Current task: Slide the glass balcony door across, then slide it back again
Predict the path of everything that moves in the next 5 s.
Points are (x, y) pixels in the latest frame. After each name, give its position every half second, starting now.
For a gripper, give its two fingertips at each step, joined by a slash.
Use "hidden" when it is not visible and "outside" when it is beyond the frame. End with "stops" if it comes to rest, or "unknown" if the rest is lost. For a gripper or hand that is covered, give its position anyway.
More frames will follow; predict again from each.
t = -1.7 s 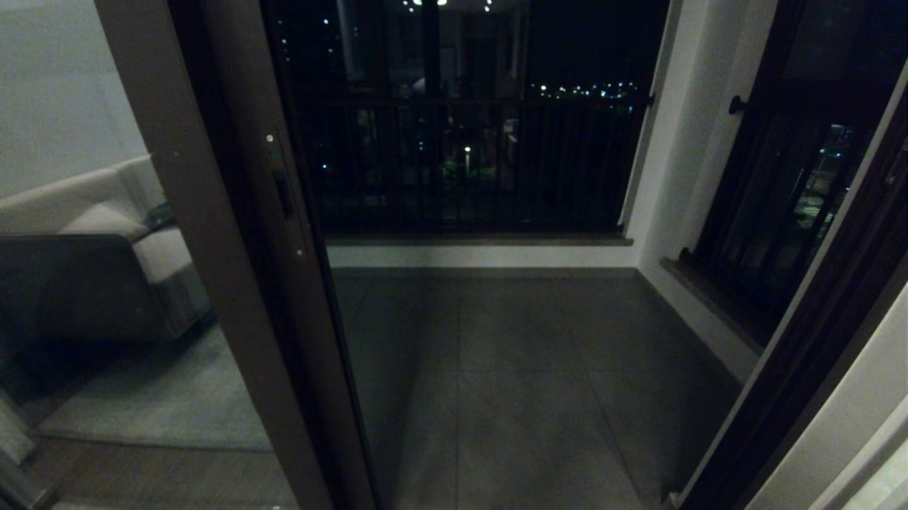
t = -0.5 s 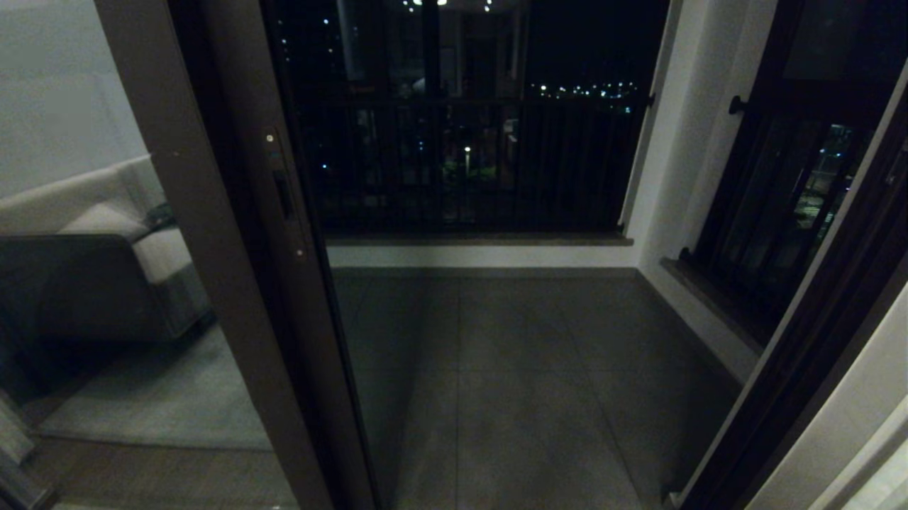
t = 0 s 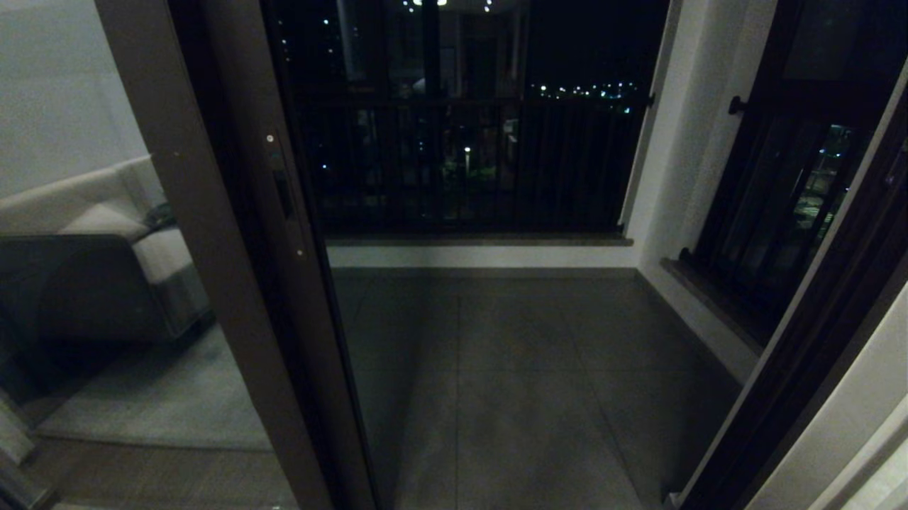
left gripper: outside outside outside (279, 206)/(274, 201) (334, 209)/(330, 205) (342, 200)/(338, 196) (345, 200)/(341, 196) (347, 201)/(343, 197) (350, 200)/(346, 196) (353, 198)/(349, 194) (357, 197)/(353, 193)

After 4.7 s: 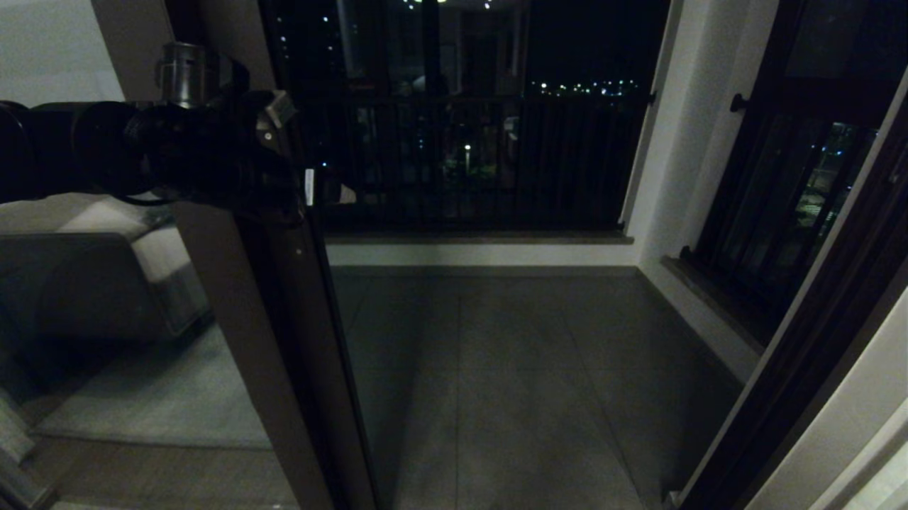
sliding glass balcony door: (284, 241) (285, 241) (286, 241) (289, 241) (298, 241) (306, 241) (308, 241) (310, 241) (317, 240) (327, 239) (332, 239)
left gripper: (355, 197)/(350, 193) (358, 197)/(354, 193) (361, 197)/(357, 193) (368, 197)/(364, 193) (383, 198)/(379, 194) (397, 199)/(393, 195) (402, 198)/(398, 194) (407, 197)/(403, 193) (420, 200)/(415, 196) (442, 205)/(438, 200) (454, 208)/(449, 204)

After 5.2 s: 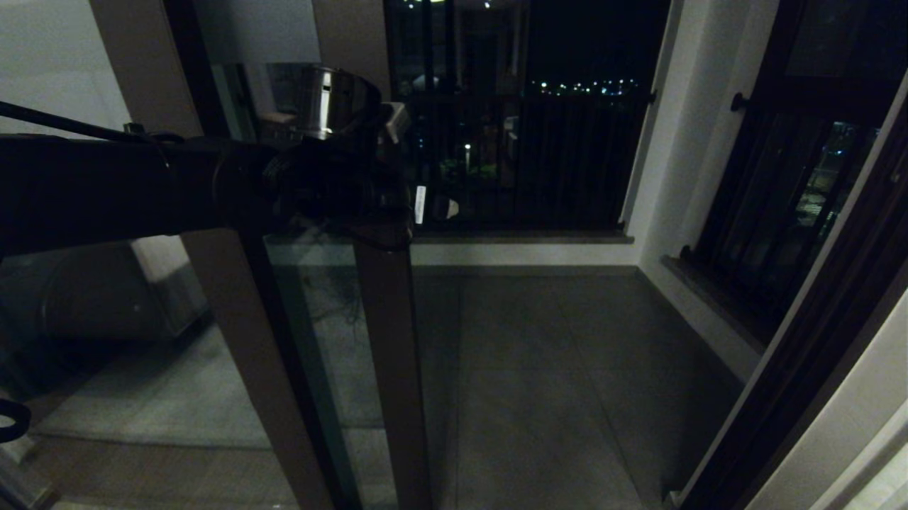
sliding glass balcony door: (333, 239) (335, 239) (336, 239) (343, 239) (350, 238) (354, 238) (357, 238) (365, 237) (370, 236) stops
left gripper: (458, 210)/(454, 205) (461, 208)/(457, 203) (464, 205)/(460, 201) (477, 211)/(472, 207) (489, 217)/(485, 213) (498, 214)/(494, 209) (506, 208)/(502, 204) (523, 210)/(519, 206) (535, 213)/(530, 208) (543, 215)/(539, 211) (551, 218)/(547, 213)

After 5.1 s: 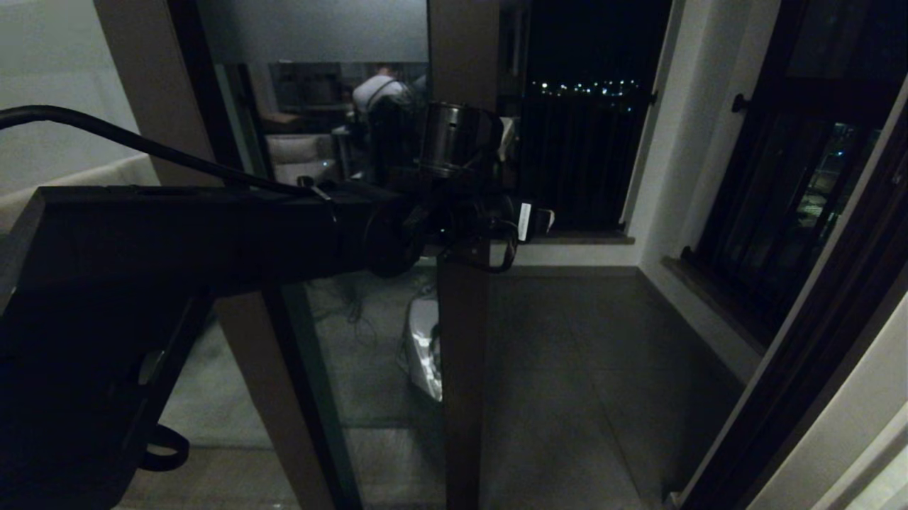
left gripper: (553, 218)/(549, 214) (570, 225)/(566, 220) (586, 231)/(582, 227) (590, 231)/(586, 226) (515, 221)/(511, 216) (365, 218)/(351, 212) (150, 276)/(133, 249) outside outside outside outside

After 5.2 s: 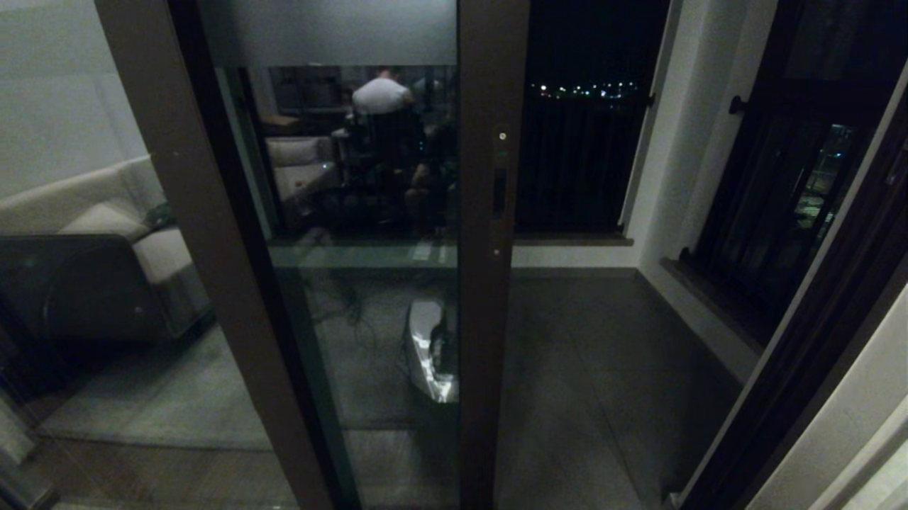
right gripper: outside outside outside (569, 161)/(574, 155) (516, 192)/(521, 186) (501, 186)/(505, 180) (488, 186)/(493, 181) (494, 192)/(498, 187) (498, 195)/(502, 191) stops

